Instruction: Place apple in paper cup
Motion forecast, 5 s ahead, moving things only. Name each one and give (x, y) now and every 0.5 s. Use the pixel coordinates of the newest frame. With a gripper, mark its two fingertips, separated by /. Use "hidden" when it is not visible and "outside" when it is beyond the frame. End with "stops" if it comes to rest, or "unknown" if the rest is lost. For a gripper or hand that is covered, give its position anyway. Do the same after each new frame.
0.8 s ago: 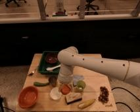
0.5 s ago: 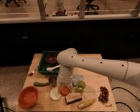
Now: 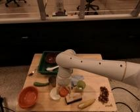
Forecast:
red-yellow apple: (63, 92) (61, 90) (59, 88) (57, 88) (57, 88) (55, 89) (55, 90) (56, 92) stops
robot's right gripper: (63, 95)/(61, 95) (60, 92)/(59, 92) (57, 91)/(56, 91) (56, 91)/(55, 91) (55, 91)/(54, 92) (59, 92)/(48, 93) (63, 91)/(45, 93) (63, 90)/(45, 92) (64, 89)/(45, 91) (65, 88)/(46, 90) (66, 86)/(47, 88)

